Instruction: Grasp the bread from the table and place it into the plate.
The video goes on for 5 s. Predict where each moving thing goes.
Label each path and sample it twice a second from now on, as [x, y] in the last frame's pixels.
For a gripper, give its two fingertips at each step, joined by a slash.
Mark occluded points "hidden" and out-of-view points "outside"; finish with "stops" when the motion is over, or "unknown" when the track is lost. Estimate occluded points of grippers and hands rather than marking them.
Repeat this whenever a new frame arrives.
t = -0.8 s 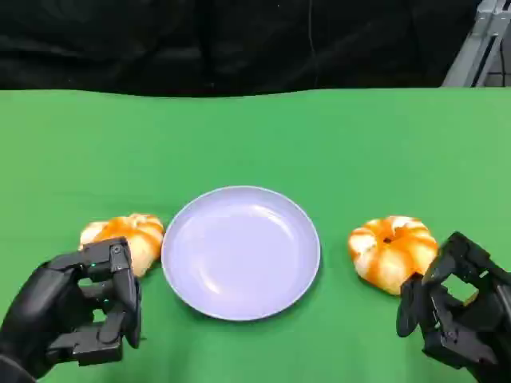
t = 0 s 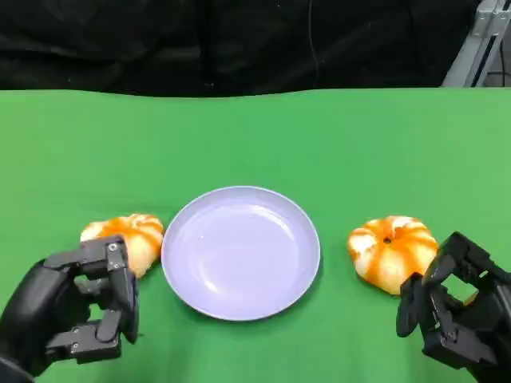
orange striped bread roll: [122, 248] [122, 248] [122, 248] [122, 248] [123, 248] [127, 245] [118, 216] [124, 180] [189, 203] [241, 225] [252, 253]
left gripper: [125, 283]/[132, 342] [136, 305]/[139, 237] [126, 298]/[138, 194] [118, 281]/[135, 208] [118, 271]/[135, 224] [123, 267]/[138, 219] [115, 245]/[125, 197] [119, 217]/[127, 167] [179, 241]/[191, 190] [228, 259]/[246, 212] [233, 269]/[256, 210]

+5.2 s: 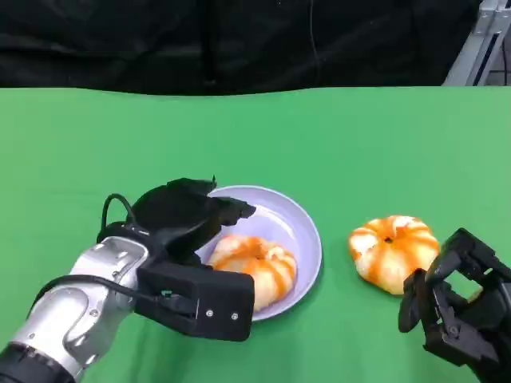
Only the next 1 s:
left gripper: [230, 278]/[255, 210] [240, 269]/[252, 193] [161, 269]/[187, 254]

